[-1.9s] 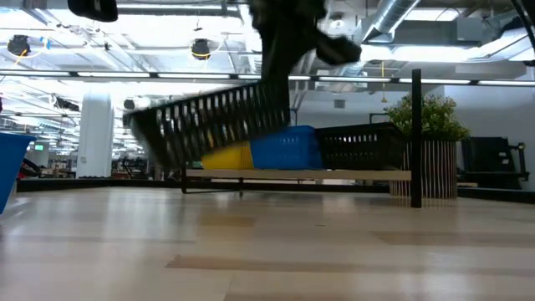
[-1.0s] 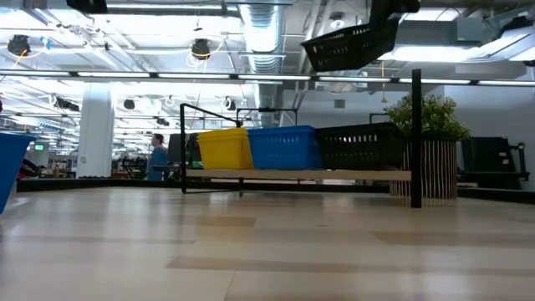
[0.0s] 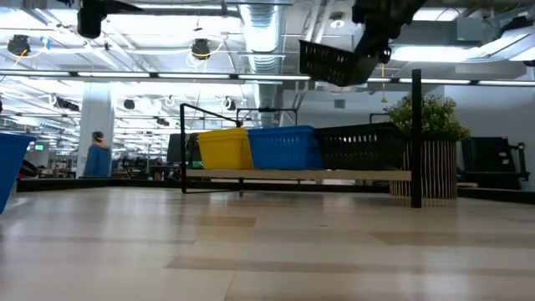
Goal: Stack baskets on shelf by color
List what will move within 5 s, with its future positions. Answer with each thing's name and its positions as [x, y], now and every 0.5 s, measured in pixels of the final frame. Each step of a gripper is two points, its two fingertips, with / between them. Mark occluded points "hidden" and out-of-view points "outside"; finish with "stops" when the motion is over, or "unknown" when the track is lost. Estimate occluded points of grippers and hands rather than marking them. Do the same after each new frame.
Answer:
black plastic basket: [339, 62] [341, 53] [345, 50] [353, 79] [356, 91] [357, 104] [359, 120] [361, 134] [360, 141] stops
robot's left gripper: [144, 9]/outside [146, 13]/outside [148, 26]/[151, 1] [147, 33]/[151, 8] [146, 34]/[151, 10] [147, 34]/[151, 9] [147, 34]/[151, 9] [148, 33]/[152, 9] [148, 41]/[154, 16] [142, 65]/[152, 35] [124, 95]/[137, 69]
robot's right gripper: [351, 55]/[351, 55] [355, 49]/[355, 49] [362, 50]/[362, 50] [372, 82]/[372, 82] [370, 90]/[370, 90] [368, 103]/[369, 104] [372, 106]/[373, 110] [371, 103]/[373, 112] [355, 76]/[359, 91] [353, 57]/[356, 76] [356, 40]/[358, 62]

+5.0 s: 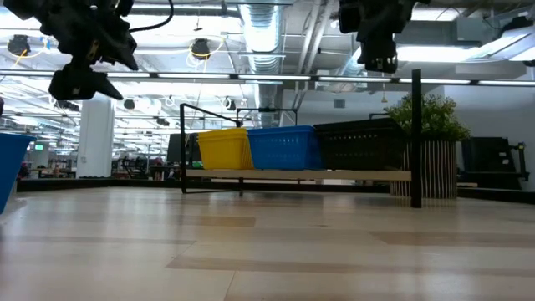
blue plastic basket: [4, 171] [4, 171] [4, 171] [4, 171] [4, 171] [4, 171] [4, 171] [19, 172] [57, 174] [121, 176] [138, 174]
robot's left gripper: [124, 95]/[137, 69] [96, 108]/[111, 84] [64, 115]/[76, 92] [45, 117]/[50, 93] [12, 118]/[13, 94] [14, 116]/[17, 92] outside outside outside [134, 193]/[168, 148] [201, 108]/[217, 59]
robot's right gripper: [356, 40]/[358, 62] [351, 25]/[352, 50] [322, 3]/[326, 30] outside/[299, 28] outside outside outside outside outside outside outside

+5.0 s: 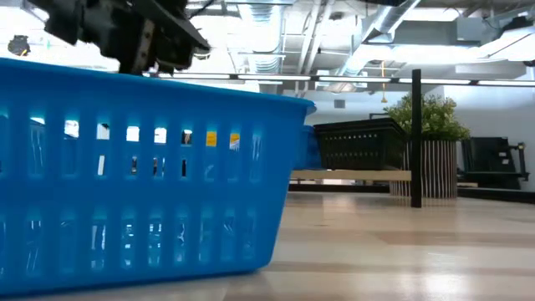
blue plastic basket: [138, 174] [138, 174] [138, 174] [138, 174] [138, 174] [138, 174] [138, 174] [138, 174] [140, 174] [151, 155] [173, 58]
robot's left gripper: [201, 108]/[217, 59] outside outside outside outside outside outside outside outside outside outside
robot's right gripper: outside outside/[233, 26] [168, 56]/[180, 87] [171, 110]/[180, 131] [175, 116]/[184, 134] [177, 119]/[185, 135] [181, 122]/[189, 136] [185, 124]/[192, 138] [191, 168]/[198, 176] [207, 177]/[210, 179] [205, 71]/[205, 72]

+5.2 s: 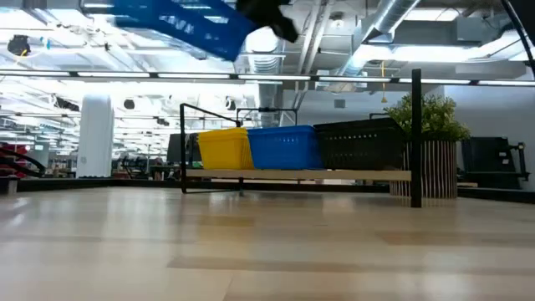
blue plastic basket: [182, 19] [257, 65] [279, 77] [283, 97] [286, 105] [285, 112] [285, 136] [285, 143] stops
robot's left gripper: outside outside outside outside outside outside outside outside outside outside [122, 39]/[121, 12]
robot's right gripper: [224, 40]/[225, 40] [289, 81]/[290, 82] [303, 87]/[304, 88] [306, 110]/[306, 111] [306, 111]/[307, 112] [310, 120]/[311, 122] [307, 121]/[309, 124] [305, 110]/[310, 118] [280, 66]/[283, 79] outside outside

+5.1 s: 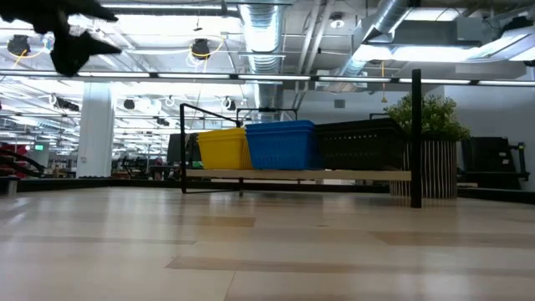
robot's left gripper: [121, 48]/[118, 20] [117, 82]/[110, 54] [124, 100]/[118, 74] [129, 93]/[121, 75] [121, 62]/[92, 37] [127, 64]/[102, 42] [120, 61]/[87, 38] [124, 63]/[95, 42] stops
robot's right gripper: outside outside [439, 1]/[421, 22] [433, 47]/[418, 65] [455, 28]/[432, 45] [473, 39]/[444, 56] [446, 51]/[427, 67] [447, 77]/[427, 93] stops

